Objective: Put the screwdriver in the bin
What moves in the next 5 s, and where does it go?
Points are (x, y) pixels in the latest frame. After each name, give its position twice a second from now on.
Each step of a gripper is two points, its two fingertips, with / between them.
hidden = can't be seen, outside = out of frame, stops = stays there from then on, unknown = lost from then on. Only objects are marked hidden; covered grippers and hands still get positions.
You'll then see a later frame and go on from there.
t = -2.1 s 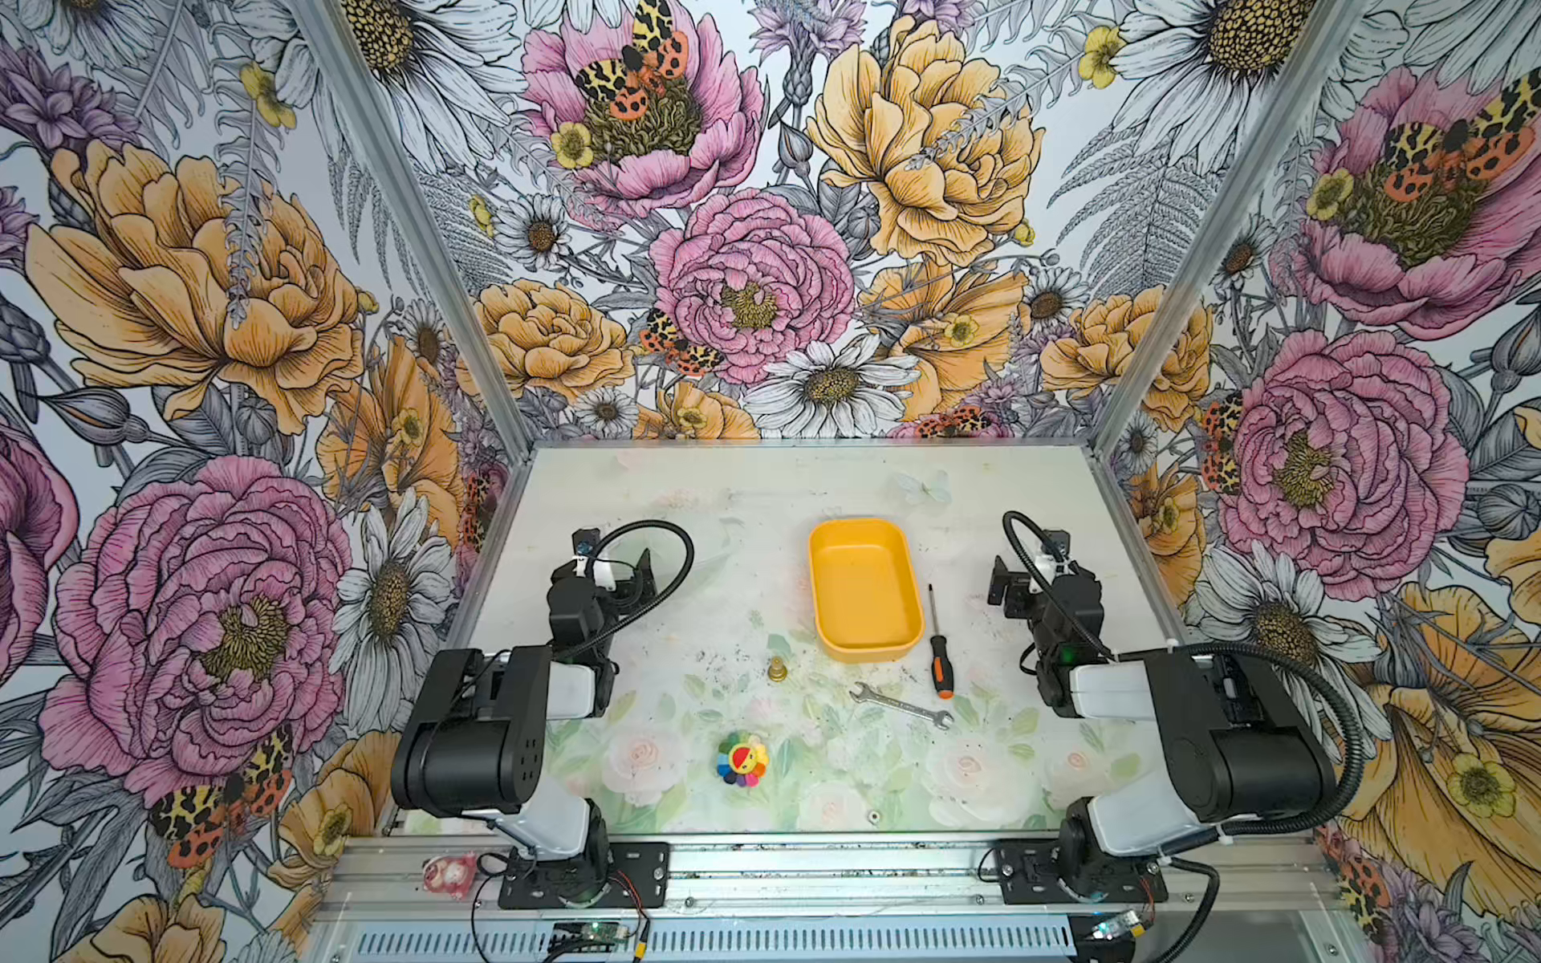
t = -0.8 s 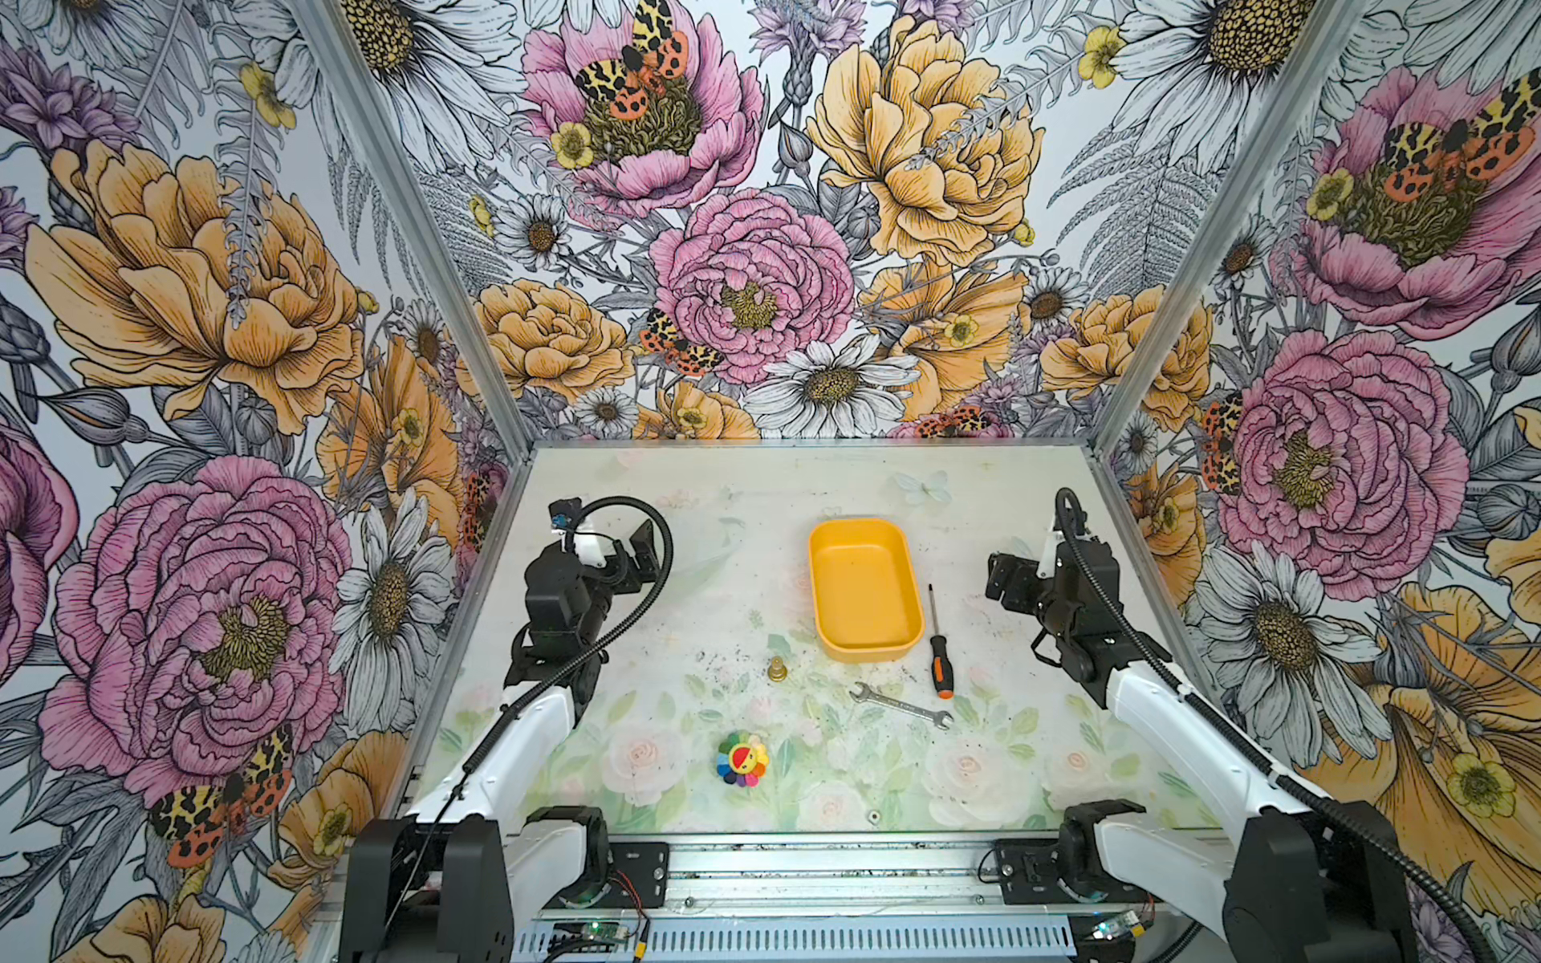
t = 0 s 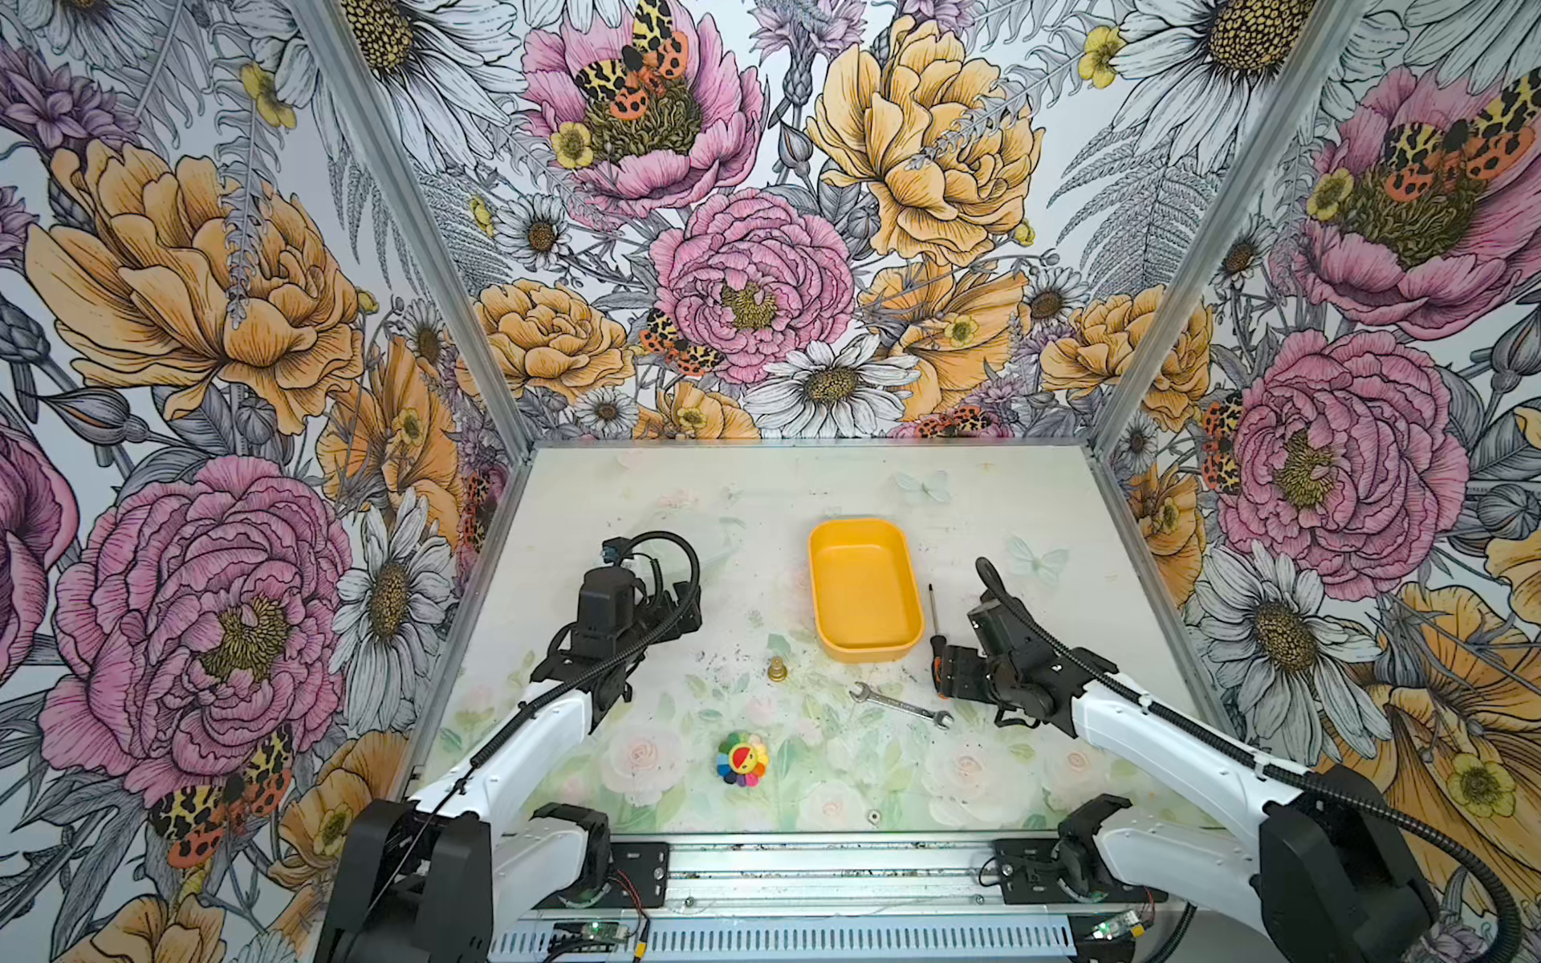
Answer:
black and orange screwdriver: (939, 648) (939, 648) (946, 648) (948, 641) (947, 590) (889, 532) (861, 569) (857, 591) (854, 599) stops
right gripper: (934, 664)/(970, 652) (932, 659)/(967, 652) (939, 660)/(958, 657) (940, 653)/(957, 651) (941, 603)/(958, 600) (884, 551)/(901, 549) (856, 583)/(873, 581) (849, 606)/(866, 603) stops

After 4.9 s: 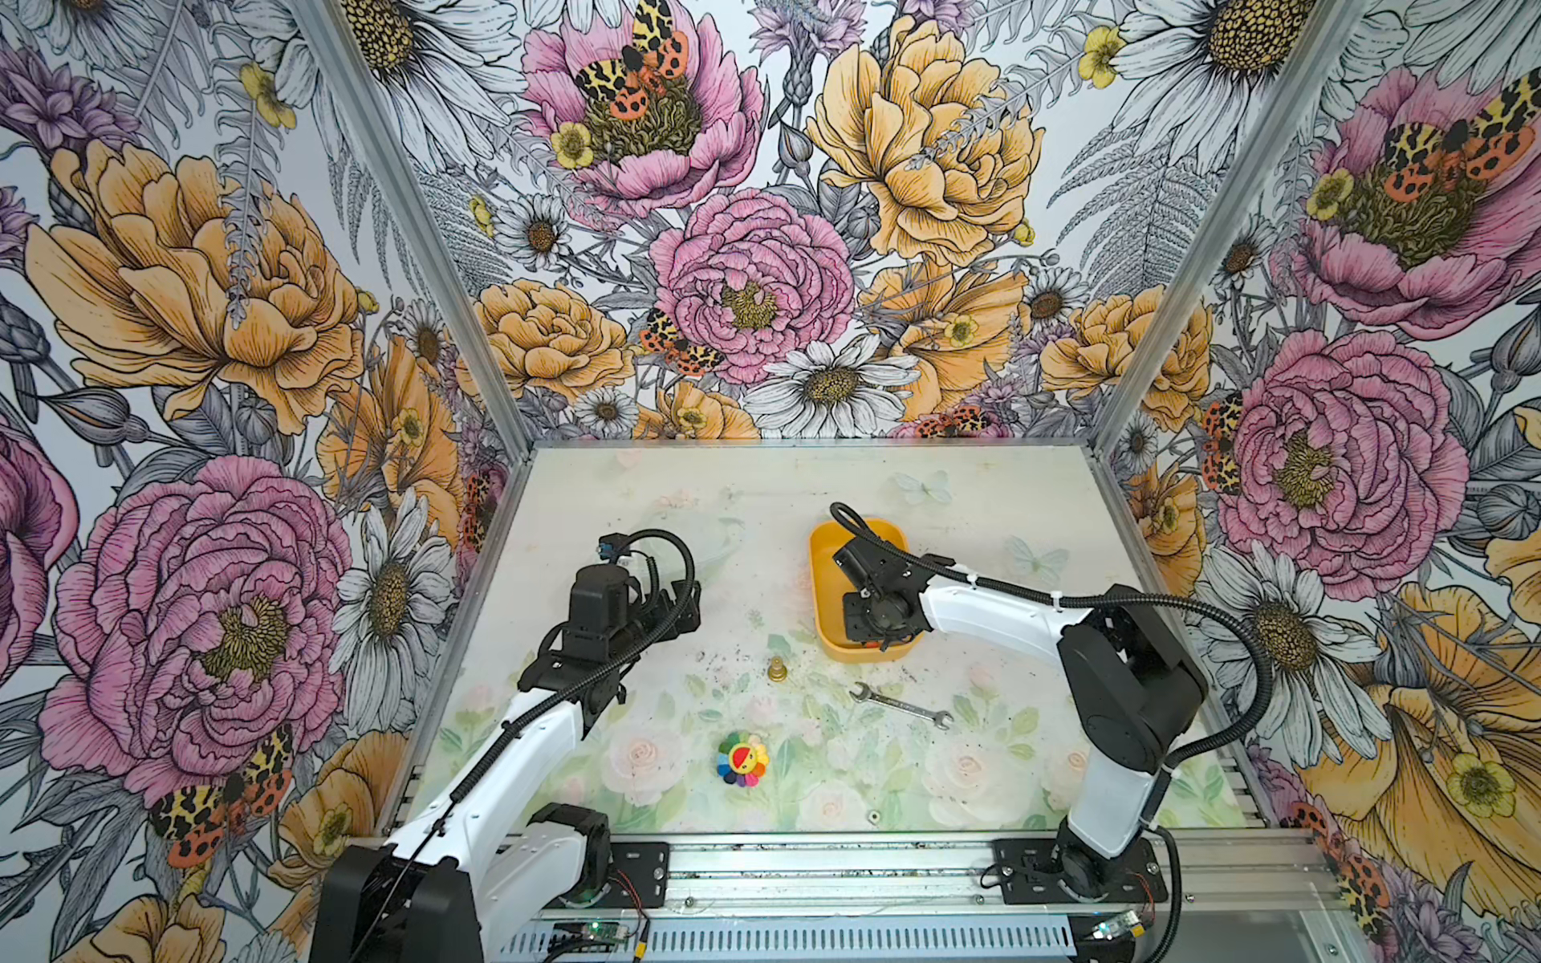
left gripper: (650, 580)/(693, 580) (650, 580)/(693, 580) (633, 578)/(681, 575) (612, 556)/(662, 551) (592, 554)/(642, 550) (585, 556)/(635, 552) (591, 559)/(639, 556) stops
right gripper: (845, 616)/(862, 614) (845, 616)/(864, 614) (889, 563)/(922, 551) (1002, 539)/(1043, 537) (1011, 563)/(1050, 560) (1010, 570)/(1049, 567) (1008, 568)/(1047, 565) stops

